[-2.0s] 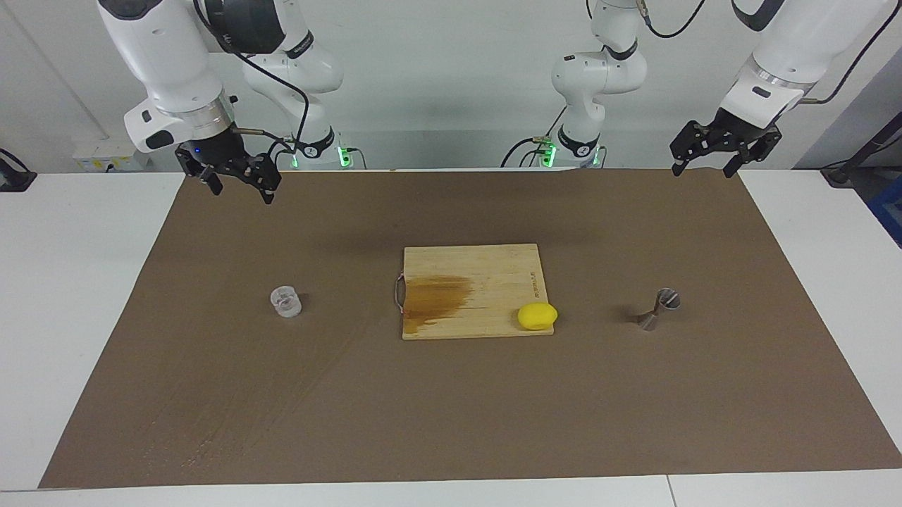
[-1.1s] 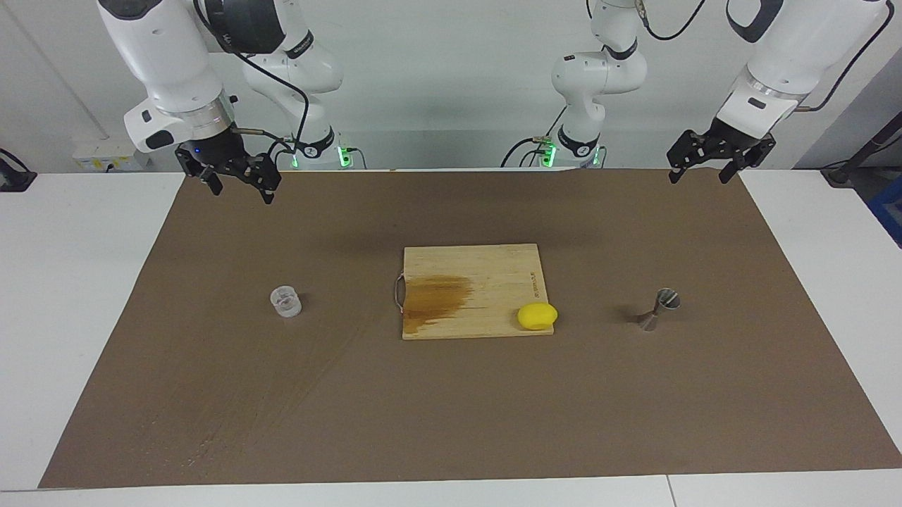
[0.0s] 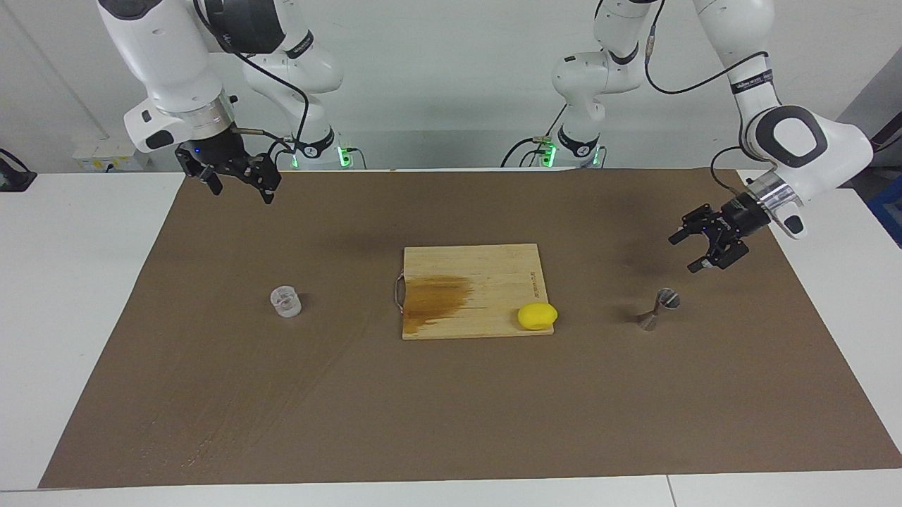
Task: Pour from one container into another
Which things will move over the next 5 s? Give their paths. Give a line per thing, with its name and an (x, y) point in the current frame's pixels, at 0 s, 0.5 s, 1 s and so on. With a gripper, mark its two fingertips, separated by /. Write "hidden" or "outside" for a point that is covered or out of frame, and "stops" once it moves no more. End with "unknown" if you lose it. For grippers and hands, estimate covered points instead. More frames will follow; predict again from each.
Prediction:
metal jigger: (658, 310) (658, 310) (658, 310) (658, 310) (658, 310) (658, 310) (657, 310) (645, 310) (574, 300) (482, 286) (445, 283)
robot's left gripper: (691, 268)/(674, 243) (693, 282)/(659, 255) (694, 295)/(657, 270) (693, 306)/(656, 281) (684, 311)/(649, 287) (685, 311)/(651, 289) (676, 310)/(656, 296) (666, 308)/(647, 293) (590, 303)/(573, 284) (493, 287)/(478, 267) (451, 286)/(438, 267)

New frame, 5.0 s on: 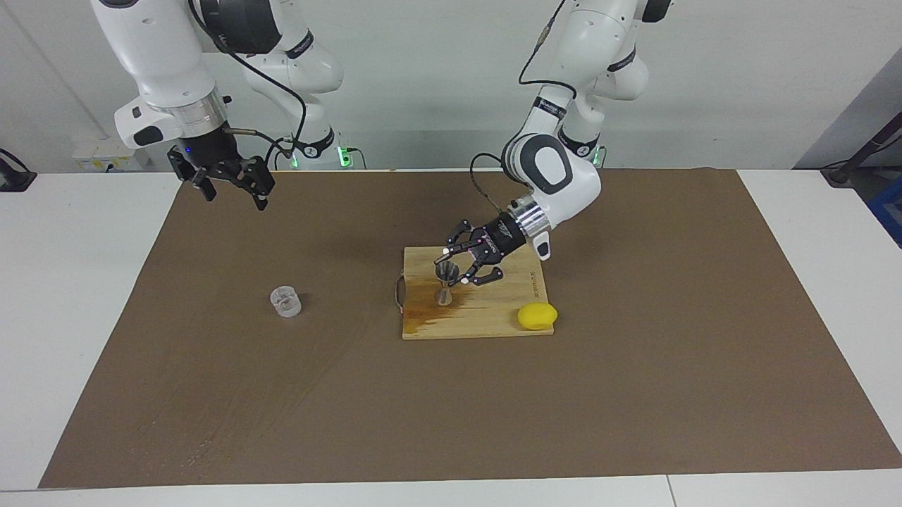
small clear glass cup: (286, 301) (286, 301) (286, 301) (286, 301) (286, 301) (286, 301) (285, 301) (298, 296) (347, 292) (383, 288) (400, 284)
robot's left gripper: (451, 286)/(439, 267) (441, 289)/(429, 269) (441, 292)/(430, 273) (450, 297)/(429, 263) (475, 290)/(450, 255) (552, 311)/(525, 282) (645, 325)/(621, 307) (656, 315)/(663, 294) (649, 262)/(685, 248) (662, 219)/(707, 216) (674, 187)/(719, 184)
robot's right gripper: (214, 197)/(261, 206) (219, 212)/(253, 234) (241, 266)/(255, 298) (251, 277)/(253, 312) (265, 286)/(264, 320) (287, 291)/(285, 324) (293, 299)/(292, 317) (301, 295)/(300, 314) (356, 292)/(354, 312) (382, 289)/(381, 309) (396, 285)/(397, 305)

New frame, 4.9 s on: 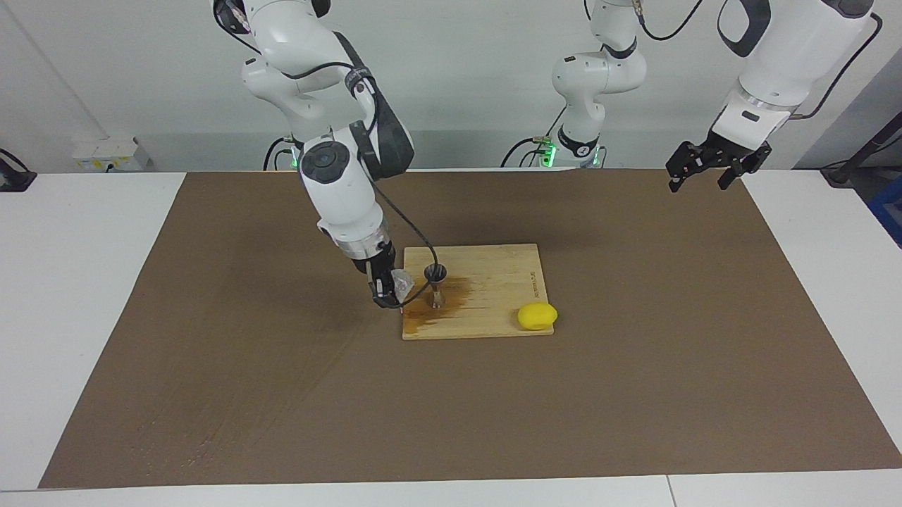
small clear glass cup: (399, 284) (406, 284) (407, 282) (407, 278) (410, 273) (411, 271) (416, 268) (415, 268) (407, 272) (369, 287) (320, 298)
robot's right gripper: (394, 286)/(395, 305) (408, 283)/(412, 301) (404, 278)/(411, 295) (404, 278)/(413, 295) (405, 274)/(416, 290) (406, 273)/(417, 288) (415, 267)/(425, 283) (413, 267)/(421, 283) (410, 267)/(415, 285) (377, 284)/(377, 304) (326, 299)/(323, 319)

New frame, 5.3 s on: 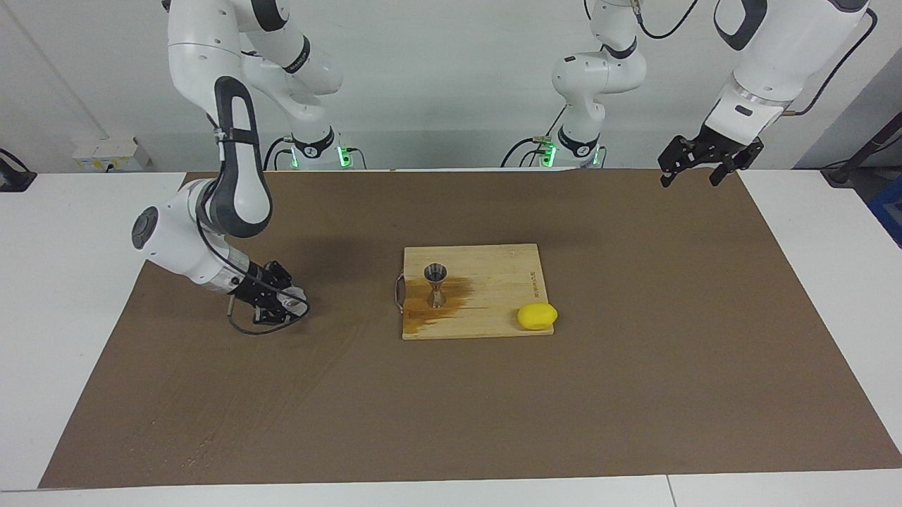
robot's right gripper: (300, 299)/(297, 318) (286, 288)/(283, 315) (256, 265)/(256, 297) (262, 264)/(293, 281) (256, 262)/(299, 272) (221, 217)/(270, 227) (198, 192)/(246, 201) (208, 186)/(257, 194) stops

